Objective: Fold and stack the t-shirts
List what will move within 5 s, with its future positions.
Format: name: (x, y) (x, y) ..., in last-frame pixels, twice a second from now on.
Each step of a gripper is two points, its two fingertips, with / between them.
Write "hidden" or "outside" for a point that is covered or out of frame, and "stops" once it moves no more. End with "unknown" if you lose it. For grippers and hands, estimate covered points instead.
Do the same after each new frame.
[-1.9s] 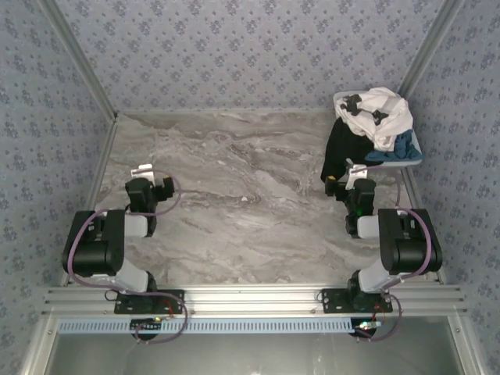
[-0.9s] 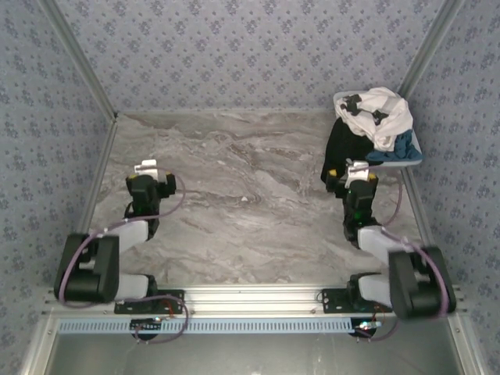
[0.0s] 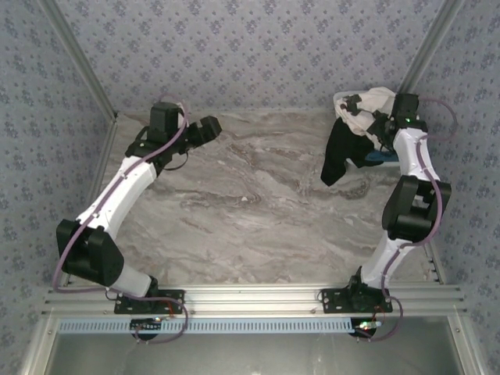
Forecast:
white printed t-shirt: (376, 117) (372, 119) (312, 145) (253, 172) (218, 188) (217, 190) (219, 191) (218, 180) (216, 163) (226, 158) (230, 155)
robot's left gripper: (197, 136)/(217, 126) (201, 142)/(220, 133) (201, 129)/(220, 119) (171, 120)/(193, 109) (155, 168)/(179, 157) (168, 223)/(181, 206) (194, 217)/(198, 211) (183, 195)/(184, 194) (159, 151)/(159, 151) (125, 131)/(125, 130) (147, 94)/(150, 89)
robot's right gripper: (376, 131)/(391, 144) (379, 135)/(379, 135) (369, 48)/(370, 49) (250, 62)/(251, 62) (211, 175)/(225, 174) (245, 207)/(259, 208) (230, 214)/(243, 214) (243, 210)/(243, 210) (286, 144)/(286, 144) (335, 130)/(336, 130) (328, 106)/(331, 108)

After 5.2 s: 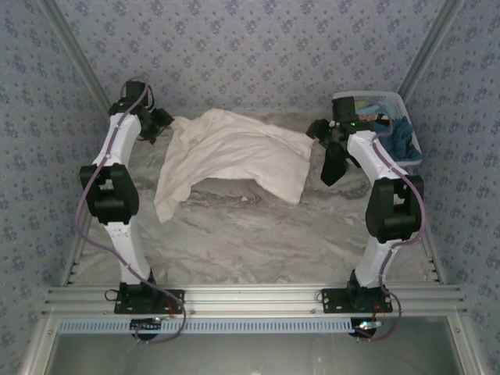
white printed t-shirt: (230, 154) (229, 147) (229, 145) (228, 148) (228, 150) (228, 150) (227, 149) (220, 150) (206, 160) (191, 170) (201, 90)
robot's left gripper: (159, 135)/(169, 123) (154, 212)/(166, 201) (164, 210)/(171, 201) (159, 200)/(159, 200) (145, 195)/(145, 195) (145, 196)/(146, 195) (147, 195)/(147, 195) (124, 131)/(125, 130) (48, 77)/(48, 76) (83, 28)/(84, 27) (52, 10)/(52, 10)
robot's right gripper: (311, 133)/(325, 143) (303, 170)/(317, 178) (302, 170)/(316, 178) (306, 166)/(321, 174) (300, 173)/(313, 181) (299, 181)/(310, 189) (303, 187)/(303, 187) (306, 116)/(307, 116) (342, 91)/(343, 91) (316, 80)/(316, 80) (342, 38)/(342, 38)

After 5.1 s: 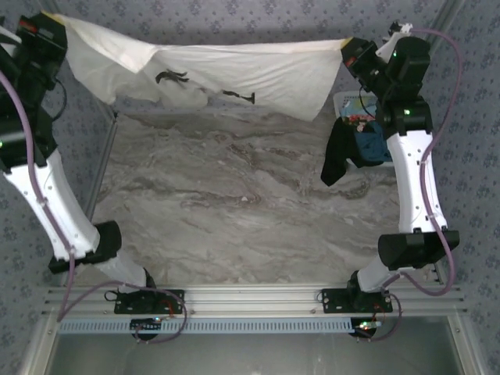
white printed t-shirt: (203, 73) (225, 154) (226, 171) (229, 177) (230, 180) (231, 180) (224, 183) (218, 186) stops
robot's left gripper: (53, 20)/(53, 19) (155, 207)/(155, 207) (166, 241)/(167, 241) (164, 257)/(164, 257) (154, 237)/(161, 225) (164, 191)/(165, 189) (144, 200)/(145, 199) (141, 206)/(143, 203) (144, 241)/(152, 230) (159, 271)/(165, 260) (156, 273)/(161, 262)
robot's right gripper: (345, 43)/(345, 44) (323, 172)/(323, 172) (324, 210)/(324, 210) (332, 217)/(333, 218) (337, 211)/(347, 217) (310, 192)/(317, 195) (300, 188)/(308, 192) (295, 193)/(304, 197) (295, 184)/(309, 190) (290, 203)/(302, 210) (294, 200)/(305, 206)

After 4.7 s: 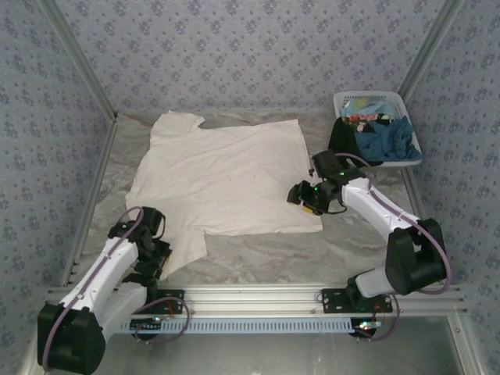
white printed t-shirt: (216, 187) (216, 187) (216, 187) (224, 184) (231, 180) (232, 180) (230, 181) (229, 182) (228, 185) (231, 188) (234, 191)
robot's left gripper: (160, 273)/(165, 262) (152, 257)/(157, 246) (160, 218)/(166, 210) (178, 204)/(185, 195) (163, 254)/(172, 245) (175, 263)/(182, 255) (169, 257)/(169, 257) (165, 260)/(166, 259) (165, 260)/(165, 259) (158, 266)/(158, 265) (161, 237)/(162, 237)
robot's right gripper: (290, 202)/(303, 209) (289, 195)/(299, 200) (286, 190)/(295, 194) (305, 181)/(314, 185) (297, 173)/(310, 178) (301, 196)/(313, 202) (328, 210)/(339, 219) (332, 221)/(341, 229) (335, 229)/(335, 229) (333, 232)/(333, 233) (333, 239)/(333, 240)

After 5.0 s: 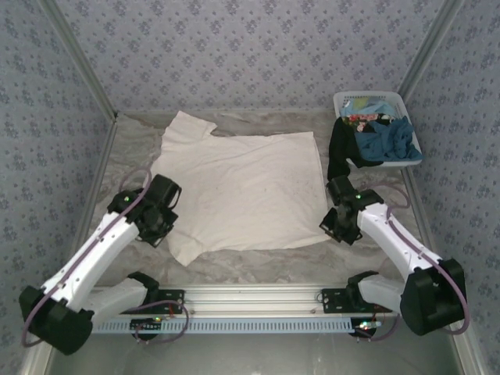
white printed t-shirt: (234, 191) (231, 180) (231, 177) (230, 174) (230, 173) (230, 173) (230, 173) (230, 173) (230, 173) (230, 173) (233, 182)
robot's left gripper: (163, 231)/(164, 230) (159, 199)/(160, 199) (153, 190)/(153, 189) (151, 182)/(151, 182) (154, 175)/(155, 175) (158, 171)/(158, 171) (135, 181)/(146, 171) (141, 223)/(148, 212) (142, 228)/(148, 219) (141, 220)/(141, 220) (138, 224)/(138, 224)
robot's right gripper: (332, 236)/(333, 236) (332, 211)/(332, 211) (329, 197)/(329, 198) (326, 190)/(326, 190) (325, 186)/(325, 186) (324, 182)/(324, 182) (322, 173)/(335, 182) (321, 212)/(333, 222) (320, 209)/(329, 217) (323, 210)/(324, 210) (332, 219)/(332, 219)

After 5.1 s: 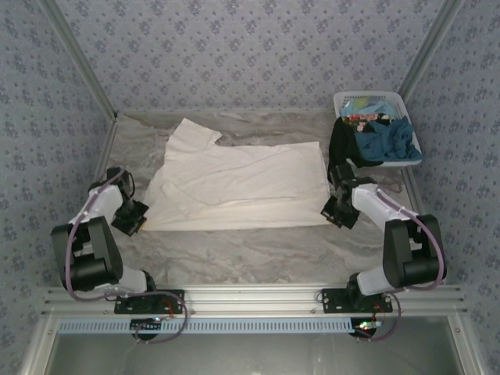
white printed t-shirt: (234, 184) (234, 190) (234, 190) (234, 190) (234, 190) (234, 190) (233, 190) (231, 194) (225, 208) stops
robot's left gripper: (139, 228)/(139, 228) (143, 220)/(152, 210) (184, 225)/(190, 215) (191, 210)/(192, 209) (207, 187)/(208, 187) (200, 184)/(213, 182) (167, 213)/(170, 211) (166, 223)/(169, 220) (155, 238)/(159, 235) (156, 151)/(164, 145) (165, 143)/(174, 136)
robot's right gripper: (333, 222)/(334, 223) (327, 213)/(340, 220) (290, 198)/(303, 204) (291, 198)/(302, 203) (292, 193)/(303, 199) (293, 194)/(303, 200) (309, 210)/(315, 213) (314, 228)/(321, 231) (318, 247)/(327, 251) (306, 179)/(319, 183) (303, 155)/(316, 159)

